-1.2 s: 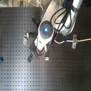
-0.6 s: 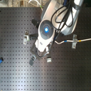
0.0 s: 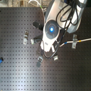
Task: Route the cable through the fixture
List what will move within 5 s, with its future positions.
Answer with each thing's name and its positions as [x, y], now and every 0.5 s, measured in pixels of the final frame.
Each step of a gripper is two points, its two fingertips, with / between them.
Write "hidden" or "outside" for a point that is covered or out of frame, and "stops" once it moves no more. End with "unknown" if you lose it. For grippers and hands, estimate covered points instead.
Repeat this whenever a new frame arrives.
white cable with colored tape bands: [57, 43] [56, 41] [53, 36] [54, 37] [54, 37] [53, 36] [53, 36] [53, 36] [53, 36] [53, 37] [54, 37]
robot's right gripper: [50, 37]/[50, 36] [49, 35]/[50, 34] [46, 34]/[46, 33] [44, 35]/[45, 34] [45, 39]/[46, 38] [45, 36]/[46, 35] [45, 36]/[46, 36] [45, 36]/[46, 36] [45, 36]/[46, 35] [45, 35]/[46, 35] [51, 33]/[51, 33]

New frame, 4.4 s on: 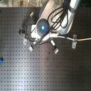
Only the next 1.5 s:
white cable with colored tape bands: [53, 36] [54, 37] [54, 38] [54, 39]
robot's right gripper: [45, 35]/[46, 35] [50, 34]/[51, 34] [53, 30]/[54, 30] [53, 31]/[54, 31]

